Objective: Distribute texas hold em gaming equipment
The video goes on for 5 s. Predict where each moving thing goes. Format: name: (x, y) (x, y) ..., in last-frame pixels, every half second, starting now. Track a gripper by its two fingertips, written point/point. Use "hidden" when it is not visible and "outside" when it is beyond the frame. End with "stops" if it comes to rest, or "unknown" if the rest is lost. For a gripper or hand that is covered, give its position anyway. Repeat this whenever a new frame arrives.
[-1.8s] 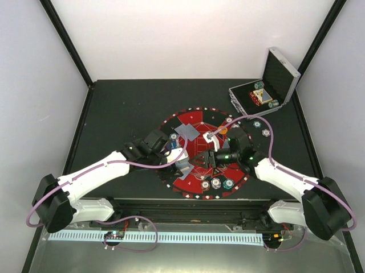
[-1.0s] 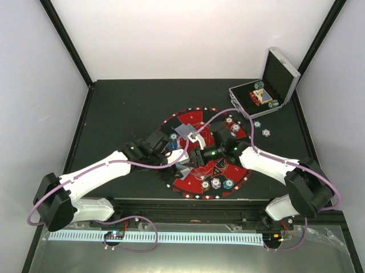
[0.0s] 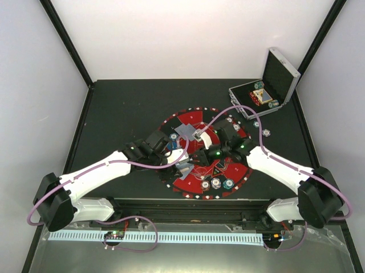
deck of blue-backed cards: (181, 158) (181, 158) (180, 157) (178, 155) (177, 152) stops
red ace playing card: (182, 158) (185, 158) (192, 158) (194, 142) (196, 126) hidden hidden hidden hidden hidden hidden
robot's left gripper: (179, 167)/(182, 175) (179, 167)/(181, 175) (178, 166)/(181, 174) (174, 162)/(177, 170) (172, 160)/(176, 168) stops
robot's right gripper: (187, 160)/(190, 158) (191, 158)/(191, 158) (199, 156)/(199, 156) (208, 147)/(208, 147) (201, 129)/(201, 129) (213, 132)/(213, 132) (219, 130)/(219, 130) (210, 138)/(210, 138) (199, 152)/(199, 152) (194, 155)/(194, 155) (192, 155)/(192, 155)

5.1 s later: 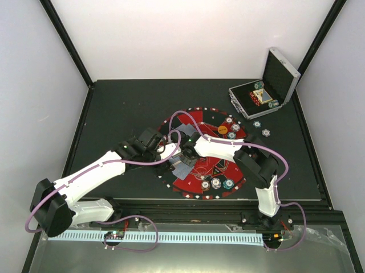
red number playing card: hidden hidden hidden hidden (179, 156) (179, 157) (179, 157) (180, 157) (184, 155) (191, 152) (202, 148)
robot's left gripper: (170, 161)/(174, 169) (170, 161)/(174, 168) (172, 159)/(175, 167) (173, 159)/(176, 167) (178, 165)/(181, 173) (178, 166)/(181, 174) (178, 166)/(181, 174) (178, 165)/(180, 173) (177, 165)/(180, 173) (177, 165)/(180, 173) (173, 161)/(177, 168)
robot's right gripper: (192, 156)/(192, 155) (189, 158)/(191, 154) (189, 162)/(195, 154) (202, 157)/(211, 152) (191, 154)/(196, 148) (180, 163)/(184, 158) (178, 161)/(182, 156) (183, 157)/(187, 153) (186, 156)/(187, 154) (190, 153)/(190, 153) (213, 138)/(213, 138)

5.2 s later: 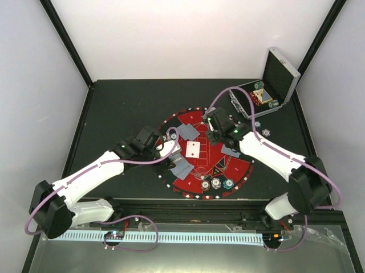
robot's left gripper: (171, 158)/(175, 165) (170, 157)/(174, 164) (170, 157)/(174, 164) (170, 157)/(174, 164) (170, 157)/(174, 164) (175, 161)/(178, 168) (177, 164)/(179, 172) stops
robot's right gripper: (213, 130)/(213, 130) (205, 137)/(205, 137) (198, 148)/(198, 148) (195, 155)/(197, 151) (192, 155)/(199, 145) (193, 148)/(201, 142) (182, 158)/(186, 153) (181, 159)/(184, 153) (177, 157)/(180, 152) (176, 159)/(180, 153) (180, 157)/(184, 152)

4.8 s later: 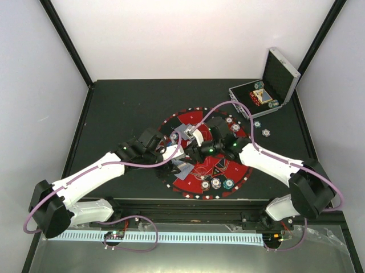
deck of blue-backed cards: (177, 155) (177, 155) (177, 155) (177, 155) (177, 154) (177, 153) (177, 153) (177, 153) (177, 153) (175, 150) (173, 148)
red number playing card: (177, 155) (178, 155) (178, 155) (177, 155) (178, 154) (178, 153) (183, 153) (188, 152) (203, 144) hidden hidden
robot's left gripper: (177, 163)/(180, 171) (177, 163)/(180, 171) (176, 165)/(179, 172) (177, 164)/(179, 172) (176, 163)/(179, 170) (176, 162)/(179, 170) (176, 163)/(179, 170) (176, 162)/(179, 170) (175, 162)/(178, 169) (172, 158)/(175, 165) (172, 158)/(175, 165)
robot's right gripper: (178, 157)/(182, 153) (181, 157)/(184, 152) (178, 161)/(181, 155) (176, 160)/(179, 154) (179, 156)/(182, 151) (181, 154)/(183, 151) (184, 155)/(184, 155) (189, 153)/(189, 153) (207, 143)/(207, 143) (216, 128)/(216, 128) (206, 140)/(206, 140)

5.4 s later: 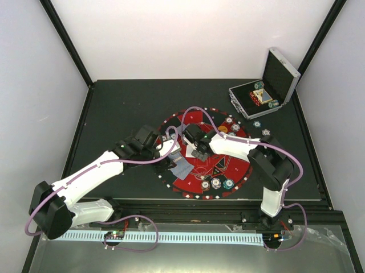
robot's right gripper: (203, 149)/(203, 149) (199, 155)/(200, 152) (194, 156)/(199, 149) (205, 154)/(219, 147) (211, 167)/(228, 167) (210, 168)/(227, 168) (209, 170)/(225, 169) (211, 171)/(226, 170) (212, 171)/(224, 171) (204, 155)/(216, 154) (177, 150)/(188, 147)

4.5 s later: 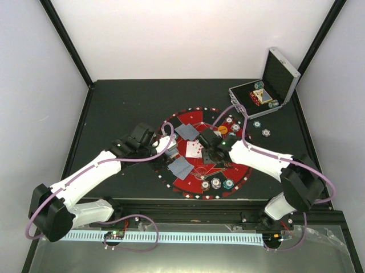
deck of blue-backed cards: (171, 148) (169, 148) (169, 148) (169, 148) (169, 148) (169, 148) (175, 152) (177, 154) stops
robot's left gripper: (168, 154)/(172, 161) (167, 153)/(171, 160) (167, 153)/(171, 159) (167, 153)/(171, 159) (167, 152)/(171, 159) (167, 152)/(171, 159) (173, 158)/(177, 165) (179, 165)/(181, 172) stops
robot's right gripper: (206, 157)/(218, 156) (178, 149)/(189, 147) (170, 152)/(181, 150) (167, 150)/(178, 147) (165, 149)/(179, 146) (174, 141)/(190, 138) (209, 145)/(222, 144) (188, 163)/(194, 158) (180, 159)/(185, 156) (178, 160)/(183, 156) (181, 157)/(185, 153)

